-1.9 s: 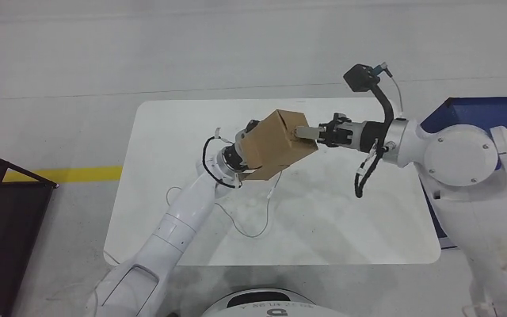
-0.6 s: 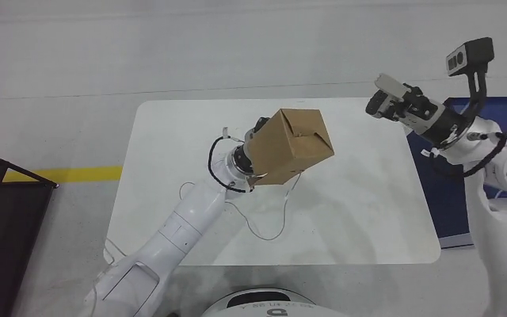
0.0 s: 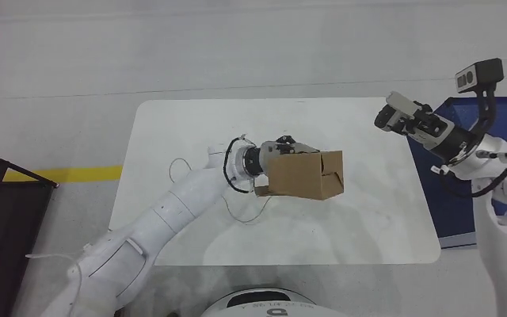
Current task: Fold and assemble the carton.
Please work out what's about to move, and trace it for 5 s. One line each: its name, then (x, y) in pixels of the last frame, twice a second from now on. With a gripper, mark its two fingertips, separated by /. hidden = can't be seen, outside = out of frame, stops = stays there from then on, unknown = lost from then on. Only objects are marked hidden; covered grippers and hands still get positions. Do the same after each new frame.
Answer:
brown cardboard carton: (306, 174) (248, 162) (257, 171) (257, 171) (257, 171) (257, 171) (257, 171) (258, 170) (260, 165) (264, 162) (276, 164)
robot's left gripper: (320, 154)/(320, 153) (267, 162)/(267, 162) (259, 152)/(289, 153) (220, 129)/(251, 105) (188, 158)/(204, 127) (215, 189)/(237, 162) (240, 180)/(247, 163) (243, 180)/(246, 173) (238, 148)/(238, 148) (253, 151)/(253, 151) (265, 149)/(265, 149)
robot's right gripper: (391, 97)/(376, 109) (412, 101)/(394, 113) (395, 124)/(377, 135) (317, 152)/(333, 149) (292, 166)/(313, 154) (263, 156)/(288, 138) (271, 153)/(295, 136) (278, 152)/(301, 135) (279, 150)/(305, 133) (281, 153)/(307, 140) (282, 160)/(310, 143)

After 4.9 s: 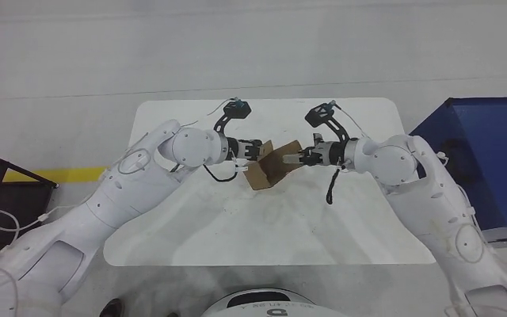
brown cardboard carton: (275, 164) (278, 164) (282, 163) (282, 164) (282, 167) (282, 172) stops
robot's left gripper: (264, 151)/(264, 151) (265, 151)/(266, 151) (254, 155)/(264, 155) (237, 156)/(258, 141) (248, 164)/(261, 140) (265, 171)/(276, 145) (265, 173)/(278, 152) (267, 176)/(280, 156) (263, 174)/(277, 155) (249, 173)/(274, 164) (243, 177)/(267, 169)
robot's right gripper: (282, 161)/(310, 142) (287, 154)/(294, 149) (289, 152)/(289, 152) (284, 151)/(285, 151) (270, 153)/(293, 126) (291, 155)/(323, 140) (306, 168)/(337, 167) (288, 175)/(313, 179) (293, 176)/(294, 176) (290, 171)/(298, 173) (291, 167)/(300, 171)

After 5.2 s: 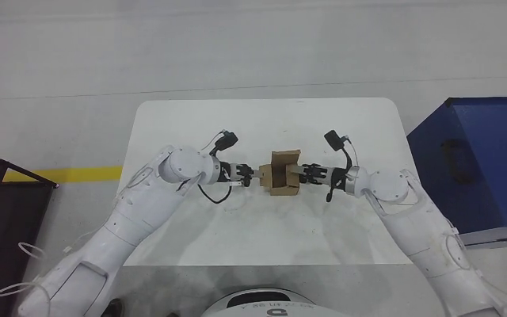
brown cardboard carton: (284, 174) (283, 175) (282, 174) (280, 175) (276, 175) (272, 174) (272, 174) (270, 173) (266, 169) (264, 163) (263, 159)
robot's left gripper: (249, 178)/(265, 174) (243, 169)/(266, 159) (240, 179)/(263, 172) (247, 171)/(270, 166) (251, 176)/(274, 173) (250, 171)/(272, 170) (229, 164)/(264, 163) (232, 172)/(262, 177) (253, 171)/(254, 171) (242, 159)/(257, 164) (220, 170)/(256, 176)
robot's right gripper: (289, 167)/(299, 173) (289, 167)/(300, 174) (286, 169)/(296, 175) (284, 173)/(294, 179) (280, 175)/(290, 179) (279, 174)/(288, 178) (278, 172)/(286, 177) (276, 170)/(285, 175) (281, 172)/(289, 177) (288, 148)/(300, 155) (280, 122)/(295, 120)

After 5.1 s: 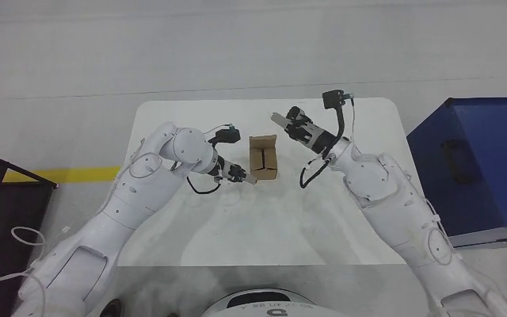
robot's left gripper: (222, 175)/(257, 181) (219, 180)/(254, 183) (206, 168)/(242, 166) (215, 149)/(251, 147) (230, 150)/(266, 152) (241, 150)/(275, 151) (246, 153)/(278, 152) (247, 155)/(279, 154) (248, 158)/(280, 158) (239, 152)/(269, 147) (208, 151)/(235, 139)
robot's right gripper: (270, 117)/(288, 113) (239, 128)/(259, 123) (246, 141)/(262, 140) (250, 143)/(264, 143) (262, 144)/(276, 145) (283, 169)/(309, 162) (263, 170)/(281, 162) (263, 169)/(279, 161) (265, 168)/(279, 162) (264, 175)/(280, 167) (236, 197)/(248, 176)

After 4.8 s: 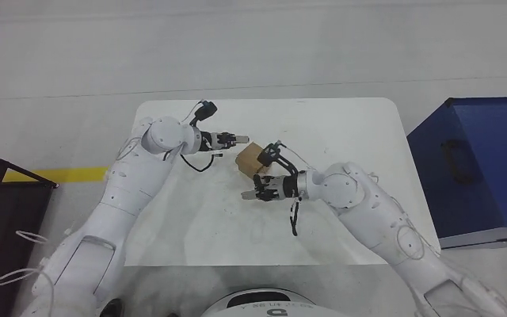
brown cardboard carton: (253, 162) (253, 162) (248, 163) (240, 166) stops
robot's left gripper: (221, 149)/(249, 139) (201, 168)/(228, 157) (194, 179)/(224, 167) (184, 178)/(215, 165) (192, 172)/(225, 160) (197, 171)/(229, 159) (192, 176)/(222, 163) (194, 175)/(226, 163) stops
robot's right gripper: (240, 199)/(254, 182) (270, 149)/(286, 144) (250, 160)/(264, 156) (252, 157)/(263, 156) (250, 157)/(261, 157) (247, 162)/(259, 163) (247, 157)/(259, 160) (244, 158)/(255, 161) (242, 159)/(253, 161) stops

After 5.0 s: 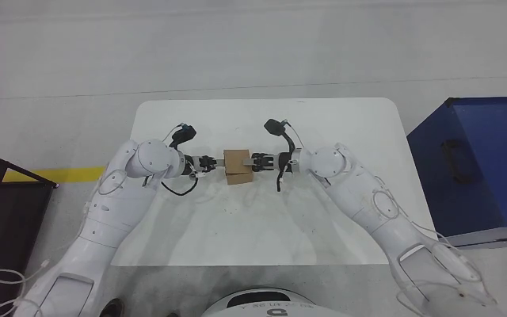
brown cardboard carton: (238, 166) (238, 166) (238, 166) (239, 166) (239, 165) (239, 165) (239, 165) (240, 165) (242, 165) (265, 160) (275, 158)
robot's left gripper: (195, 172)/(228, 162) (190, 173)/(223, 163) (193, 171)/(225, 160) (197, 172)/(231, 164) (197, 168)/(229, 158) (203, 148)/(202, 120) (201, 152)/(200, 125) (204, 153)/(205, 126) (212, 158)/(215, 131) (245, 166)/(257, 140) (248, 153)/(255, 125)
robot's right gripper: (240, 161)/(251, 162) (243, 161)/(253, 161) (243, 161)/(253, 161) (244, 160)/(254, 161) (248, 150)/(261, 151) (236, 149)/(236, 149) (233, 157)/(233, 157) (235, 157)/(236, 157) (235, 152)/(235, 152) (276, 145)/(276, 145) (287, 159)/(287, 159)

